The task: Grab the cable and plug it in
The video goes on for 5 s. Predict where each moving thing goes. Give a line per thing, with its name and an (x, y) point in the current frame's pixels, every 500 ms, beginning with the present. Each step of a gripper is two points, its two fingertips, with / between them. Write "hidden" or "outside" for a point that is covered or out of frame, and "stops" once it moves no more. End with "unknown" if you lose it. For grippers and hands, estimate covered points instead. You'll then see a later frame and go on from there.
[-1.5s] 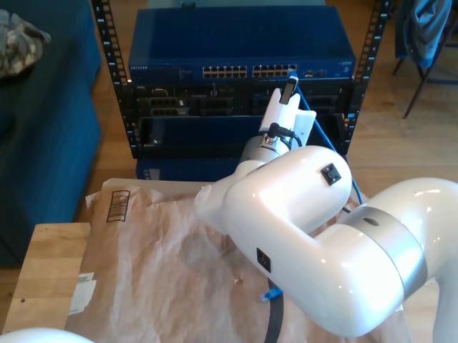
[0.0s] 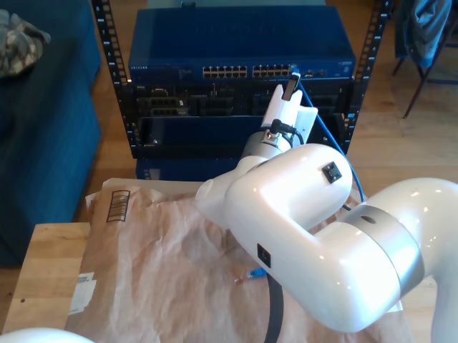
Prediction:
robot's right gripper: (294, 81)/(293, 84) (291, 80)/(290, 84) (293, 75)/(292, 78) (296, 74)/(294, 81) (296, 77)/(292, 98) (343, 81)/(343, 117) (426, 95)/(437, 136) outside outside outside outside

